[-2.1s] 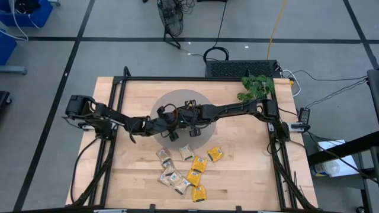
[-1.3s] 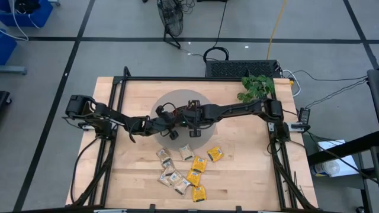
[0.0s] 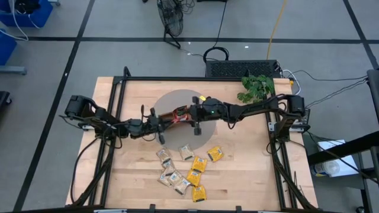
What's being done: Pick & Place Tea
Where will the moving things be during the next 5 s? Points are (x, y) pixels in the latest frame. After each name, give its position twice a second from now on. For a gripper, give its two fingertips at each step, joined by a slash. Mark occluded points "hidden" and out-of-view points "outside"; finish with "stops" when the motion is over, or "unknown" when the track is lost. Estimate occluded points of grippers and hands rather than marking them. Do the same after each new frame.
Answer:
robot's right gripper: (180, 121)/(180, 115) (178, 121)/(178, 120) (180, 115)/(180, 115) (186, 113)/(186, 113) (184, 119)/(184, 119) (183, 122)/(183, 122) (181, 122)/(181, 122) (182, 120)/(181, 115) (180, 114)/(180, 107) (182, 109)/(183, 103) (182, 118)/(182, 117)

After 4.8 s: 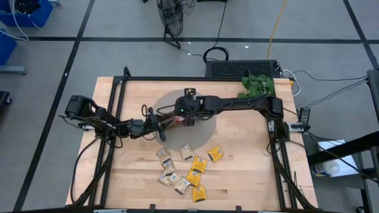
robot's right gripper: (182, 109)/(183, 102) (181, 118)/(181, 118) (181, 120)/(181, 120) (181, 120)/(181, 120) (179, 119)/(179, 119) (193, 101)/(193, 101) (198, 104)/(198, 104) (199, 110)/(199, 110) (209, 144)/(208, 143) (220, 159)/(217, 151) (220, 164)/(217, 156)

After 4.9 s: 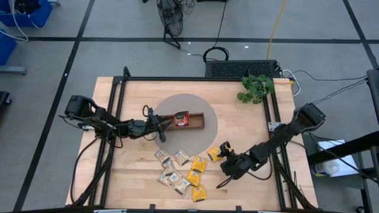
yellow tea bag: (215, 154) (215, 153) (215, 151) hidden hidden hidden (192, 115) (194, 117) (195, 119) stops
robot's right gripper: (219, 164)/(216, 157) (217, 159)/(215, 152) (217, 153)/(216, 149) (217, 150)/(217, 150) (209, 147)/(209, 147) (202, 121)/(202, 121) (194, 112)/(194, 112) (196, 110)/(196, 110) (195, 113)/(197, 110) (194, 123)/(194, 120) (195, 124)/(195, 124)

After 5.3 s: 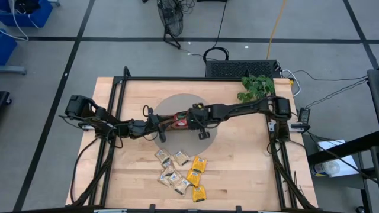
robot's right gripper: (195, 124)/(195, 124) (196, 124)/(196, 124) (198, 118)/(198, 118) (194, 113)/(194, 113) (197, 121)/(197, 121) (200, 122)/(200, 122) (199, 119)/(199, 119) (198, 118)/(198, 118) (201, 159)/(201, 158) (207, 167)/(201, 161) (204, 162)/(199, 157)

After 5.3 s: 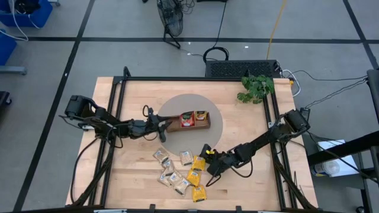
yellow tea bag: (198, 163) (195, 163) (194, 164) (197, 144) (201, 123) (202, 116) (201, 118) (201, 118) (199, 117) hidden hidden
robot's right gripper: (204, 161)/(199, 156) (199, 162)/(199, 161) (198, 161)/(198, 161) (207, 123)/(207, 123) (204, 116)/(204, 116) (205, 114)/(205, 114) (204, 115)/(205, 112) (195, 119)/(195, 119) (200, 127)/(200, 127) (198, 120)/(198, 120) (202, 122)/(202, 122)

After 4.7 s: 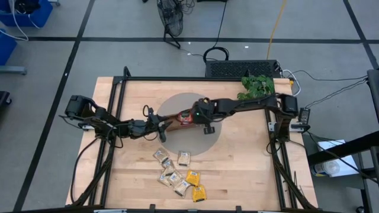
robot's right gripper: (200, 118)/(200, 118) (203, 124)/(203, 124) (198, 122)/(198, 122) (199, 117)/(199, 117) (196, 118)/(196, 118) (195, 149)/(195, 149) (204, 179)/(199, 173) (200, 178)/(196, 175) (198, 175)/(192, 170) (197, 177)/(191, 173) (196, 177)/(191, 174)

